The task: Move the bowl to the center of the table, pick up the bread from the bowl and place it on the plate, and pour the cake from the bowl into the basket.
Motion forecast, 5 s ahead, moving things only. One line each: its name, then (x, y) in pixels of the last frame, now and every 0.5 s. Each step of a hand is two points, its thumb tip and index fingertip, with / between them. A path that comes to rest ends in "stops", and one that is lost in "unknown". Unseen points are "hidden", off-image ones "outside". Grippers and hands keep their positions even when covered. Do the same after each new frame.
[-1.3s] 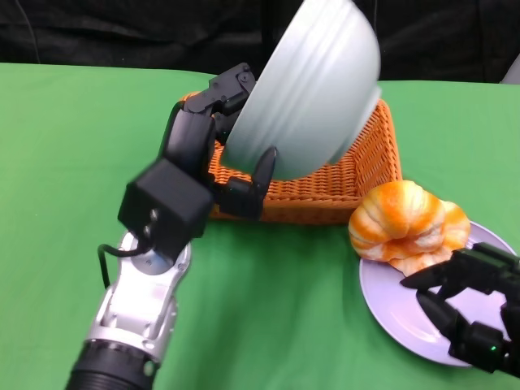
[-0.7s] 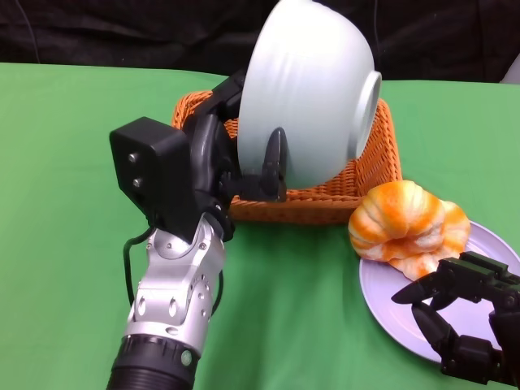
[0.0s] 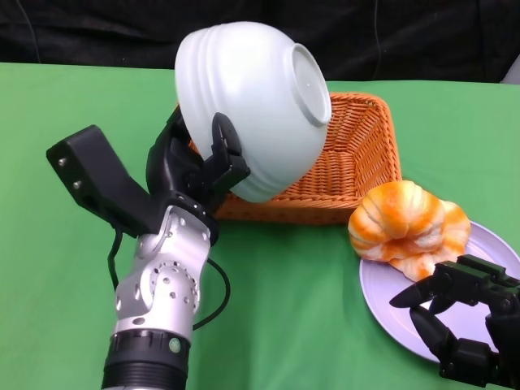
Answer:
pale green bowl: (250, 110) (248, 112) (262, 109) (274, 75) (286, 99) (287, 147) (258, 193) (248, 234) (242, 268) (242, 284) (240, 280)
left robot hand: (219, 114)/(236, 102) (202, 114)/(225, 101) (213, 115)/(236, 99) (221, 90)/(239, 72) (242, 129)/(249, 103) (247, 204)/(250, 169) (223, 278)/(236, 246) (202, 327)/(225, 311) (191, 347)/(212, 341) (185, 367)/(210, 356) (191, 381)/(244, 321)
right robot hand: (411, 308)/(389, 303) (408, 309)/(387, 304) (407, 309)/(387, 304) (408, 308)/(388, 304) (410, 308)/(389, 303) (412, 308)/(392, 303) (414, 305)/(394, 301) (416, 305)/(396, 300) (417, 304)/(396, 299) (415, 304)/(395, 299) (412, 298)/(392, 291)

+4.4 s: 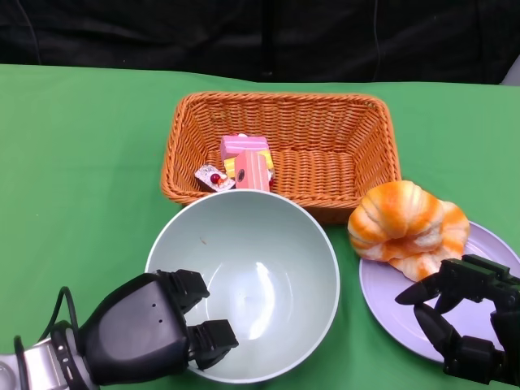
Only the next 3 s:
left robot hand: (184, 364)/(203, 363) (190, 378)/(237, 328) (199, 383)/(264, 296) (220, 346)/(261, 279) (230, 308)/(252, 284) (199, 299)/(229, 324) (176, 320)/(202, 346)
right robot hand: (416, 305)/(396, 301) (412, 300)/(393, 292) (407, 297)/(388, 288) (396, 305)/(377, 298) (384, 316)/(365, 311) (378, 326)/(353, 324) (386, 338)/(359, 349)

